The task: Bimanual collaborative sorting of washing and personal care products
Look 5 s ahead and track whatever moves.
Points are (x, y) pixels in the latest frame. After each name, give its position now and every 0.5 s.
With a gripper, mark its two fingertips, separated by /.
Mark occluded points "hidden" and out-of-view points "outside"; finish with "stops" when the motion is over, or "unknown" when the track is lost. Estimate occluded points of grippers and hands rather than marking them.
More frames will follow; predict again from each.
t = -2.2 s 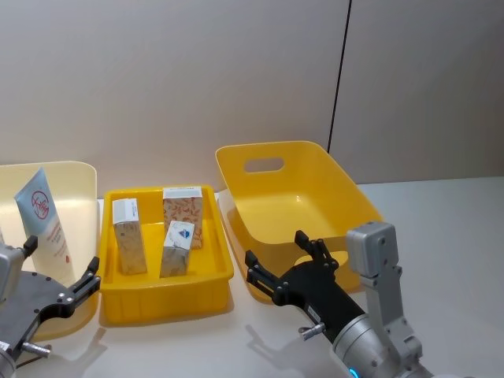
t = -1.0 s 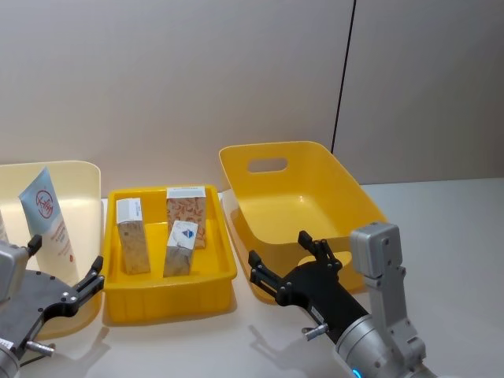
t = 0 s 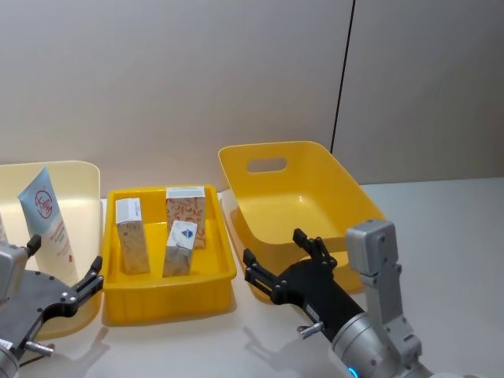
white carton with blue logo: (178, 249) (178, 249) (178, 249) (178, 249) (178, 249) (178, 249) (178, 249) (178, 249) (175, 249) (169, 249) (164, 249)
right gripper: (247, 253)/(298, 232) (209, 258)/(258, 231) (161, 256)/(213, 232) (151, 241)/(205, 221) (164, 232)/(217, 216) (159, 234)/(211, 219) (150, 238)/(203, 221) (151, 242)/(203, 225) (147, 252)/(197, 235) (142, 261)/(187, 246) (147, 260)/(179, 250)

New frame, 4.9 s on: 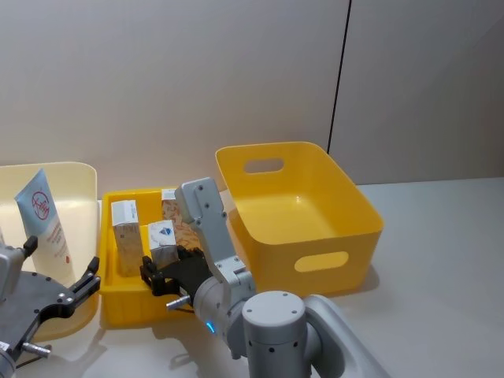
white carton with blue logo: (164, 249) (163, 248) (163, 248) (162, 247) (163, 207) (167, 142) (231, 92) (281, 120) (271, 169) (261, 217) (260, 216)
right gripper: (146, 260)/(180, 250) (149, 259)/(178, 251) (150, 259)/(178, 251) (148, 259)/(177, 250) (148, 219)/(179, 212) (150, 153)/(183, 150) (213, 102)/(246, 105) (268, 127)/(298, 128) (270, 154)/(302, 152) (272, 181)/(306, 176) (266, 187)/(311, 181)

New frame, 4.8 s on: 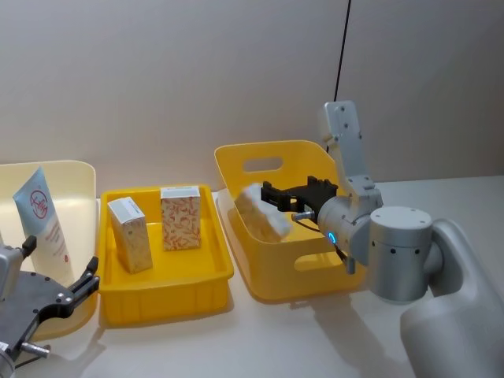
left gripper: (32, 239)/(94, 261) (26, 235)/(88, 255) (16, 219)/(77, 237) (3, 213)/(61, 229) (0, 208)/(53, 223) (3, 197)/(56, 211) (12, 189)/(58, 201) (24, 185)/(57, 194) (34, 187)/(46, 191) stops

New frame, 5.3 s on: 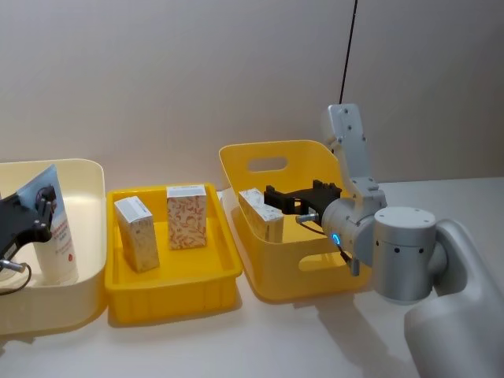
blue and white cleanser tube: (50, 226) (45, 216) (41, 207) (39, 201) (37, 208) (37, 196) (51, 167) (71, 133) (88, 98) (102, 63) (106, 75)
left gripper: (38, 186)/(51, 191) (35, 174)/(48, 179) (30, 166)/(44, 170) (27, 161)/(41, 166) (25, 166)/(38, 171) (26, 154)/(39, 159) (38, 126)/(51, 131) (56, 93)/(69, 99) (68, 56)/(80, 62) (76, 17)/(87, 21) (83, 30)/(95, 34)
right gripper: (269, 189)/(316, 183) (269, 189)/(316, 183) (269, 189)/(315, 183) (269, 189)/(315, 183) (266, 189)/(313, 183) (265, 189)/(312, 183) (265, 189)/(312, 183) (265, 189)/(312, 183) (262, 189)/(309, 182) (257, 189)/(303, 180) (223, 191)/(266, 172)

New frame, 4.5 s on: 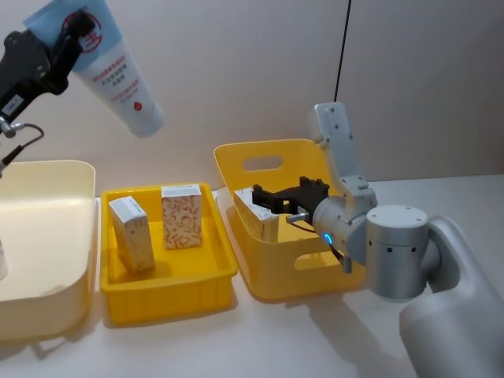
blue and white cleanser tube: (102, 63) (106, 75) (110, 87) (113, 97) stops
left gripper: (76, 17)/(87, 21) (83, 30)/(95, 34) (91, 43)/(102, 48) (98, 54)/(109, 59) (100, 56)/(111, 61) stops
right gripper: (257, 189)/(303, 180) (223, 191)/(266, 172) (189, 193)/(230, 163) (155, 199)/(192, 159) (133, 207)/(163, 156) (136, 190)/(166, 136) (156, 170)/(190, 119) (154, 153)/(194, 109) (141, 149)/(180, 108) (128, 151)/(166, 111) (107, 149)/(147, 111)

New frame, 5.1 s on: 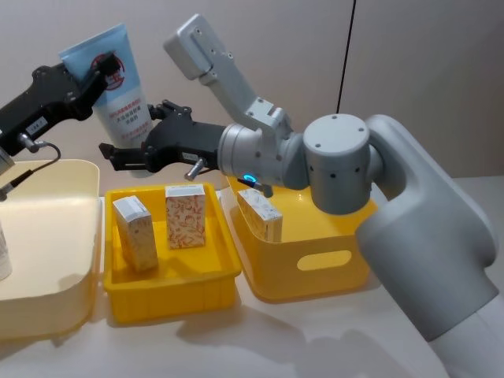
blue and white cleanser tube: (115, 99) (107, 107) (106, 109) (106, 109) (106, 109) (106, 109) (107, 109) (110, 108) (112, 107) (160, 97) (226, 96)
left gripper: (103, 57)/(114, 61) (98, 56)/(109, 61) (98, 56)/(109, 61) (98, 56)/(109, 61) (98, 56)/(109, 61) (98, 56)/(109, 61) (95, 53)/(114, 63) (92, 49)/(120, 66) (89, 46)/(126, 69) (90, 45)/(128, 68) (93, 45)/(130, 68)
right gripper: (102, 149)/(143, 110) (86, 145)/(128, 111) (84, 143)/(123, 113) (85, 140)/(120, 115) (86, 139)/(118, 117) (86, 138)/(117, 118) (89, 137)/(119, 118) (91, 136)/(121, 117) (94, 135)/(124, 116) (142, 123)/(173, 106) (208, 120)/(239, 105)

